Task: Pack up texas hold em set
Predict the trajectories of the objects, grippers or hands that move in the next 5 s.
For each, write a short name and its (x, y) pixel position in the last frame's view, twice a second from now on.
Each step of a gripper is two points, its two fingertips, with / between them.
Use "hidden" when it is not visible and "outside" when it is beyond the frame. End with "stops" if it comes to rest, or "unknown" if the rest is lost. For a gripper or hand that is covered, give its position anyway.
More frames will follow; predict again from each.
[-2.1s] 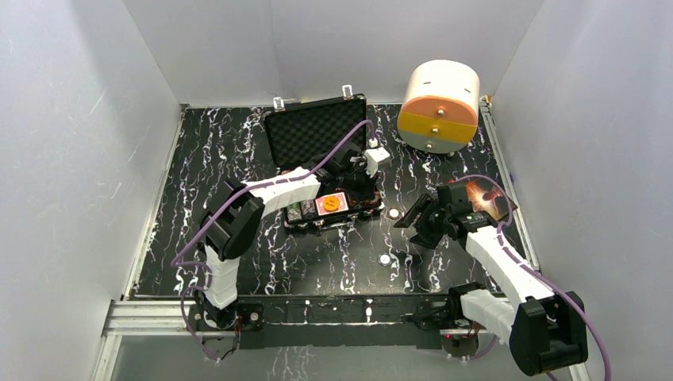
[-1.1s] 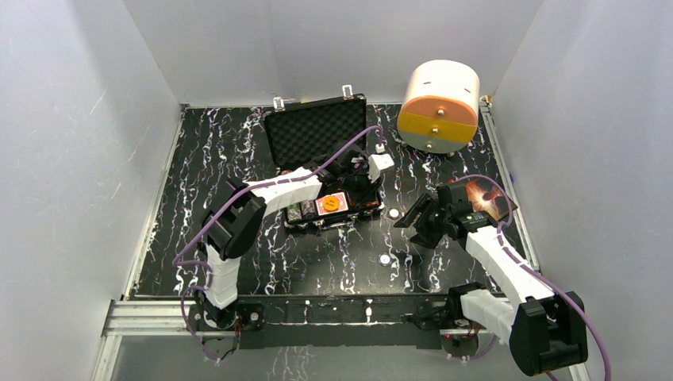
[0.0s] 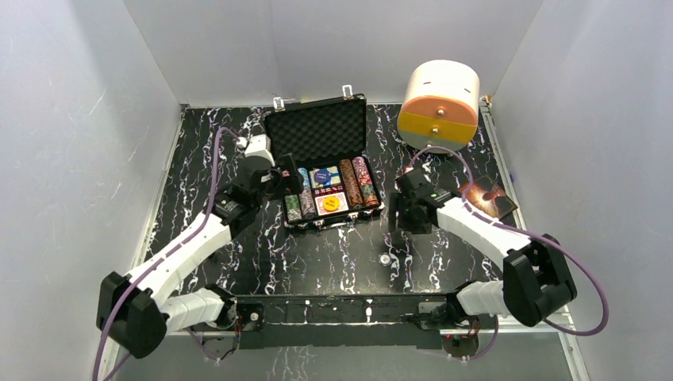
blue and white poker chip: (385, 259) (385, 259) (385, 260) (385, 261) (386, 253) (382, 242) (378, 232) (377, 229) (359, 216) hidden hidden
robot's left gripper: (274, 182)/(302, 177) (266, 196)/(293, 186) (269, 198)/(296, 189) (277, 202)/(302, 193) (305, 218)/(325, 214) (340, 234)/(357, 234) (361, 229)/(371, 229) (371, 232)/(376, 231) (375, 230)/(375, 230) (345, 204)/(345, 204) (314, 211)/(314, 211)
robot's right gripper: (391, 229)/(413, 231) (376, 255)/(399, 252) (376, 256)/(394, 255) (377, 257)/(391, 257) (381, 245)/(394, 247) (380, 230)/(391, 237) (375, 226)/(384, 234) (374, 223)/(382, 232) (372, 223)/(383, 234) (381, 202)/(396, 218) (382, 215)/(396, 230)

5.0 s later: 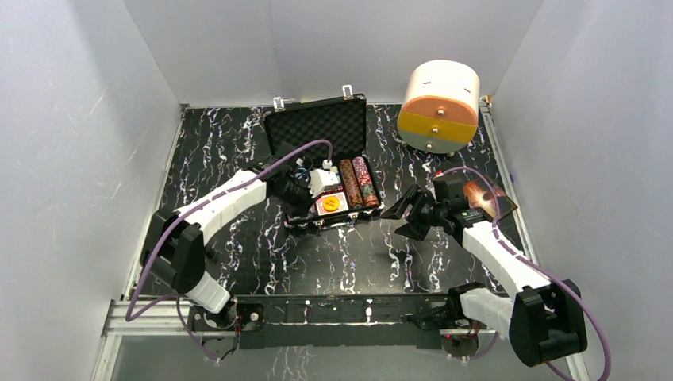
dark-rimmed poker chip: hidden hidden hidden hidden (423, 209) (423, 209) (423, 209) (423, 209) (419, 213) (413, 220) (411, 218)
robot's left gripper: (308, 215)/(308, 215) (311, 209)/(311, 209) (308, 209)/(309, 212) (311, 195)/(313, 198) (278, 177)/(303, 183) (271, 192)/(299, 190) (277, 199)/(304, 195) stops
robot's right gripper: (382, 215)/(396, 230) (382, 215)/(396, 230) (382, 217)/(396, 232) (386, 214)/(402, 228) (404, 203)/(427, 211) (416, 204)/(436, 211) (415, 206)/(433, 212) (417, 205)/(430, 209) (414, 204)/(428, 208) (406, 219)/(420, 222) (406, 214)/(420, 217)

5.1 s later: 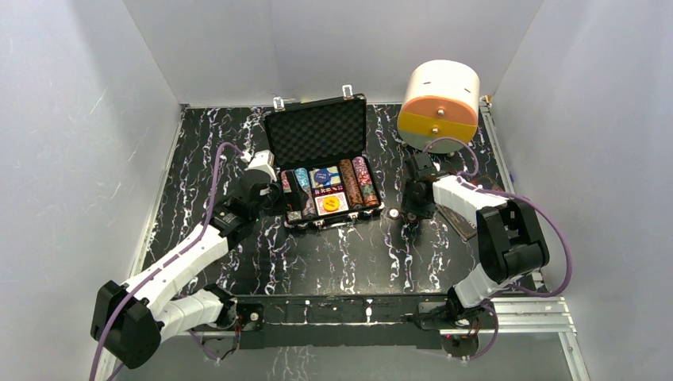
dark-rimmed poker chip: (393, 214) (393, 214) (393, 214) (393, 214) (393, 214) (393, 214) (393, 214) (392, 215) (394, 211) (409, 211) (411, 215)
robot's right gripper: (406, 214)/(420, 217) (404, 214)/(422, 218) (398, 205)/(414, 207) (387, 212)/(403, 213) (386, 210)/(402, 210) (388, 208)/(402, 207) (386, 212)/(400, 212) (386, 215)/(401, 215) (389, 207)/(402, 207) (404, 206)/(418, 207) (405, 214)/(418, 216)

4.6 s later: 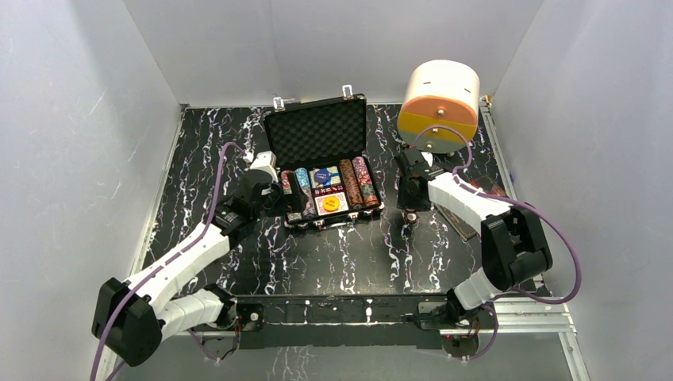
dark-rimmed poker chip: (410, 214) (411, 215) (411, 217) (412, 217) (416, 216) (414, 215) (408, 212) (402, 210) (393, 207) (390, 204) (388, 202)
dark-rimmed poker chip: (411, 217) (411, 217) (411, 217) (412, 217) (416, 216) (414, 215) (408, 212) (402, 210) (393, 208) (390, 205) (388, 203)
robot's left gripper: (280, 200)/(307, 198) (280, 202)/(307, 199) (280, 202)/(307, 199) (280, 202)/(307, 199) (280, 202)/(307, 199) (280, 202)/(307, 199) (280, 202)/(307, 199) (296, 201)/(320, 198) (340, 214)/(361, 212) (371, 203)/(385, 204) (381, 200)/(390, 201)
robot's right gripper: (404, 207)/(418, 208) (405, 214)/(419, 216) (403, 213)/(422, 215) (402, 220)/(423, 220) (402, 220)/(422, 219) (411, 215)/(425, 216) (411, 214)/(424, 215) (410, 200)/(423, 204) (396, 203)/(406, 211) (389, 198)/(395, 209) (387, 195)/(393, 207)

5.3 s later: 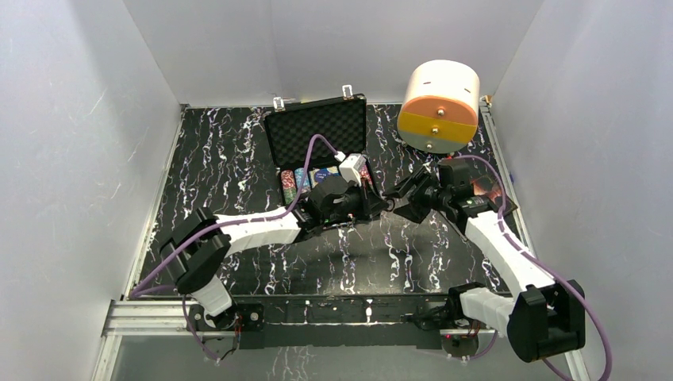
dark-rimmed poker chip: (388, 203) (349, 192) hidden hidden hidden hidden hidden hidden hidden hidden hidden
dark-rimmed poker chip: (388, 204) (349, 193) hidden hidden hidden hidden hidden hidden hidden hidden hidden
robot's left gripper: (388, 204)/(388, 204) (348, 192)/(348, 192) (315, 201)/(315, 201) (311, 208)/(311, 208) (310, 211)/(310, 211) (309, 213)/(309, 213) (308, 207)/(309, 211) (312, 195)/(314, 202) (294, 159)/(311, 170) (277, 185)/(303, 186) (280, 186)/(306, 186)
robot's right gripper: (384, 192)/(395, 209) (397, 178)/(409, 193) (397, 188)/(410, 202) (397, 188)/(409, 203) (397, 188)/(409, 203) (397, 188)/(409, 203) (397, 190)/(409, 205) (397, 192)/(409, 207) (411, 209)/(430, 219) (407, 208)/(427, 213) (413, 210)/(425, 213)

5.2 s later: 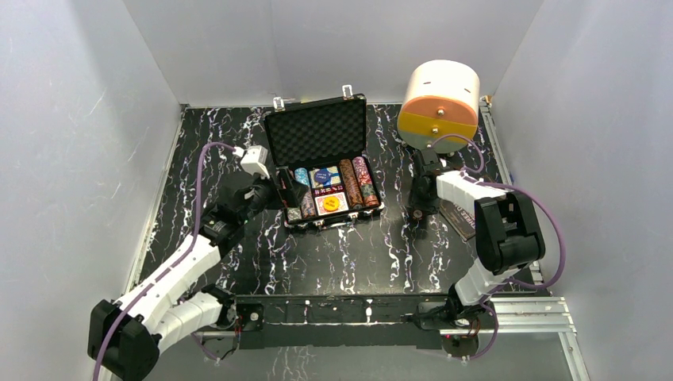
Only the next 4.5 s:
dark-rimmed poker chip: (417, 214) (409, 214) (399, 213) (391, 211) (388, 209) hidden hidden hidden hidden hidden
robot's left gripper: (282, 186)/(307, 186) (310, 199)/(331, 203) (369, 209)/(388, 212) (385, 214)/(390, 214) (388, 214)/(388, 214) (343, 209)/(343, 209) (314, 221)/(314, 221) (309, 215)/(309, 215) stops
robot's right gripper: (412, 210)/(425, 212) (412, 201)/(425, 205) (396, 203)/(406, 211) (388, 204)/(396, 213) (384, 199)/(397, 214) (388, 192)/(402, 207) (388, 198)/(403, 213) stops

